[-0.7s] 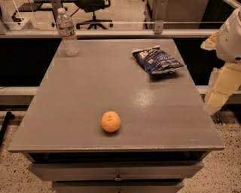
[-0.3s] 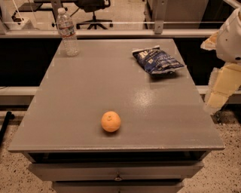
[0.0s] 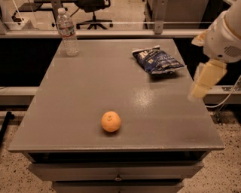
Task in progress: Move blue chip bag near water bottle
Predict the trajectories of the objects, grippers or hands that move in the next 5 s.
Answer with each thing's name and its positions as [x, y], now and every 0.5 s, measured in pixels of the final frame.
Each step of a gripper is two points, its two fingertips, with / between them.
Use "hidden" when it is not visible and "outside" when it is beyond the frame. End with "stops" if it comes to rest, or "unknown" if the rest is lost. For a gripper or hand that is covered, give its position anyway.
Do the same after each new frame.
blue chip bag: [157, 61] [157, 61] [158, 60] [158, 58] [159, 56] [161, 53] [163, 51] [160, 50] [142, 44] [119, 37] [107, 34]
robot gripper with yellow fingers: [193, 99]/[192, 89] [176, 83]/[176, 75] [166, 75]/[167, 68] [160, 71]/[162, 64] [154, 67]/[157, 60] [156, 56]/[158, 51] [159, 45]/[160, 41] [156, 44]/[157, 40] [139, 38]/[140, 35] [117, 31]/[118, 28] [104, 28]/[105, 25]

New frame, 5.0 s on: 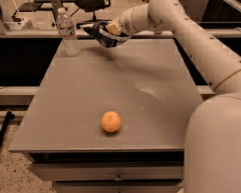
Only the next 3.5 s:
blue chip bag: [107, 34] [99, 34] [93, 37] [93, 39] [92, 42] [92, 44] stops
robot gripper with yellow fingers: [104, 28]/[105, 25] [96, 28]/[98, 25] [91, 30]/[92, 27] [89, 34]/[90, 31] [86, 37]/[87, 33] [83, 39]/[84, 35] [92, 40]/[93, 35] [103, 40]/[102, 36]

